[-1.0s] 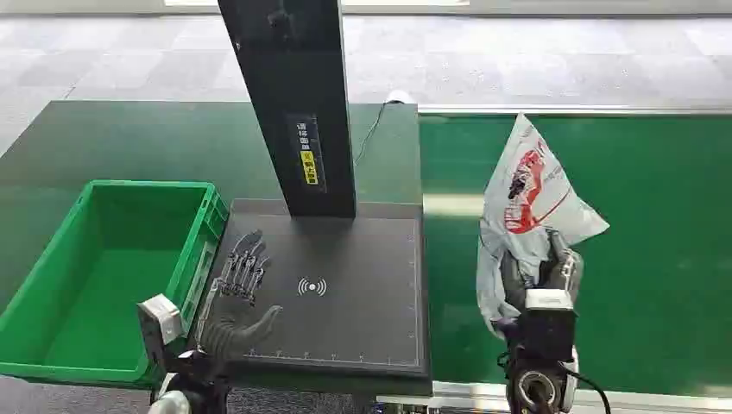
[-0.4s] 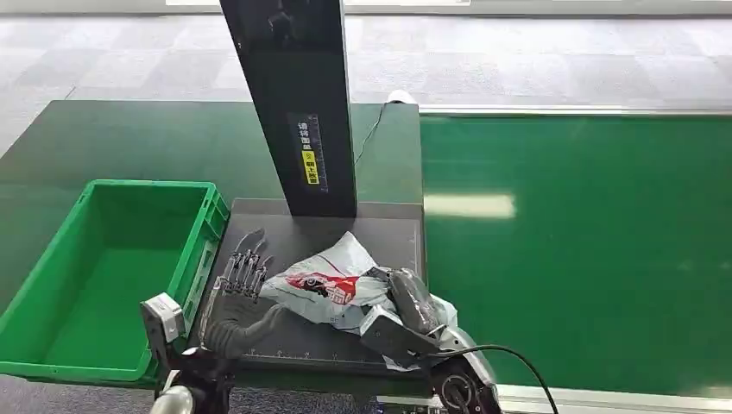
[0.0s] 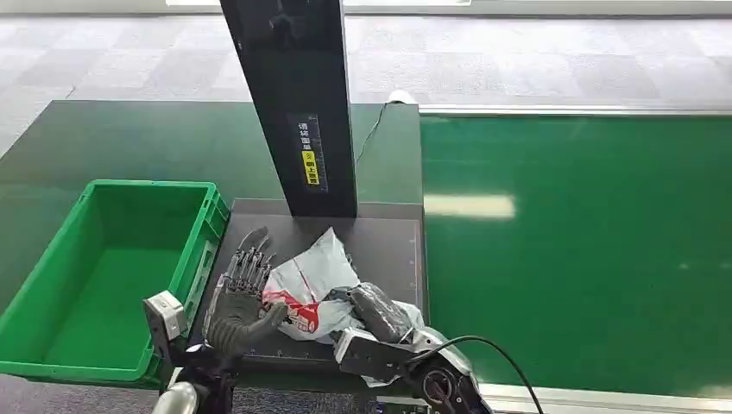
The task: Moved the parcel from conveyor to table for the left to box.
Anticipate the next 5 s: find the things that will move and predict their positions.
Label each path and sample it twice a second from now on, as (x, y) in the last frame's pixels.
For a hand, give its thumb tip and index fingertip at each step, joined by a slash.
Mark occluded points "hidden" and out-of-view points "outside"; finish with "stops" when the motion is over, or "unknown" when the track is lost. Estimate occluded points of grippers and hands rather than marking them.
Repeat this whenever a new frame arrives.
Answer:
white plastic parcel with red print: (336, 302) (327, 308) (339, 306) (354, 304) (356, 303) (348, 305) (329, 303) (295, 279) (246, 264) (172, 258) (128, 237)
white plastic mailer with red stripe: hidden hidden (730, 229) (728, 233) (726, 239) (724, 246) (721, 251) (719, 256) (716, 261) (714, 265) (711, 270)
left robot hand: (285, 304)/(276, 255) (286, 304)/(278, 254) (297, 318)/(291, 262) (345, 364)/(340, 283) (355, 367)/(352, 292) (343, 333)/(332, 299) (303, 307)/(294, 276) (246, 298)/(231, 268) (191, 297)/(167, 268) (126, 310)/(84, 282) (91, 260)/(46, 242)
right robot hand: (332, 315)/(328, 294) (320, 316)/(311, 296) (339, 330)/(343, 232) (357, 310)/(388, 216) (361, 300)/(401, 211) (371, 291)/(417, 210) (376, 293)/(424, 212) stops

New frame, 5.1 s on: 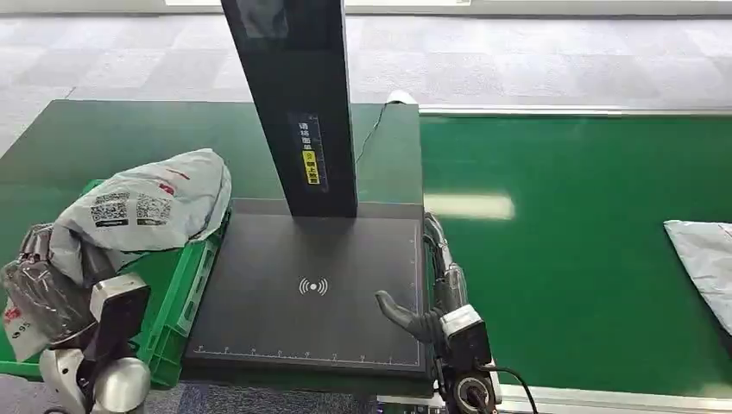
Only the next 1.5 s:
white plastic parcel with red print: (124, 231) (135, 244) (146, 249) (141, 247)
white plastic mailer with red stripe: (710, 271) (708, 276) (705, 281) (702, 286)
left robot hand: (88, 241)/(45, 226) (126, 237)/(91, 228) (133, 232)/(95, 200) (124, 228)/(25, 194)

